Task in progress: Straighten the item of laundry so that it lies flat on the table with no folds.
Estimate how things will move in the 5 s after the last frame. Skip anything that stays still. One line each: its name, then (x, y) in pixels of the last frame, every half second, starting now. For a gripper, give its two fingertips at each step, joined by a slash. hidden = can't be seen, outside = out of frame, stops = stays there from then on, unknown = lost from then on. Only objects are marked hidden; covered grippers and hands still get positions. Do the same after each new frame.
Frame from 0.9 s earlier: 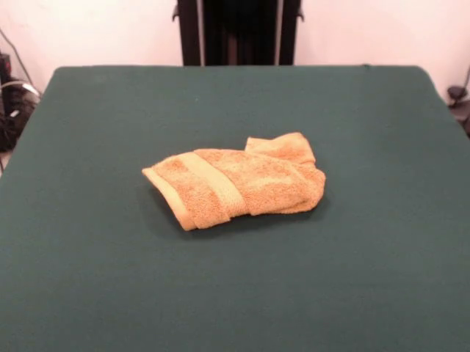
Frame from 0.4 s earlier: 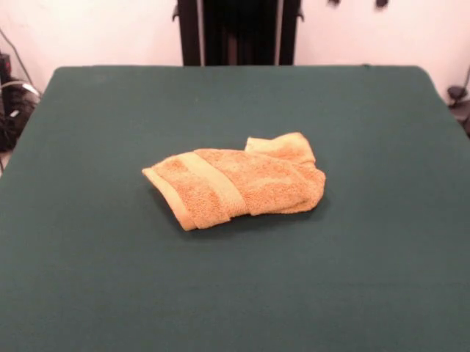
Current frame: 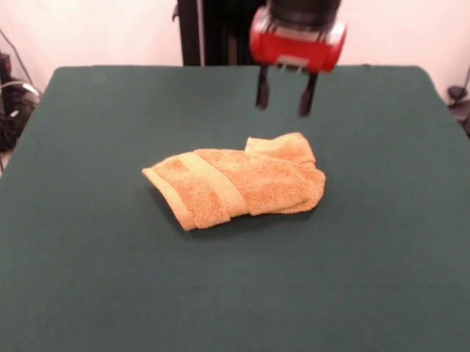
orange towel: (239, 182) (237, 187) (234, 195) (233, 197) (233, 197) (234, 198) (235, 200) (239, 198) (253, 189) (264, 164) (300, 125)
robot gripper: (261, 108)/(303, 115) (236, 196)/(275, 204) (229, 224)/(268, 233) (228, 227)/(267, 235) (228, 227)/(267, 235) (234, 232)/(251, 235) (235, 234)/(252, 237) (241, 227)/(258, 230) (260, 202)/(276, 205) (264, 163)/(281, 166) (276, 98)/(294, 102)

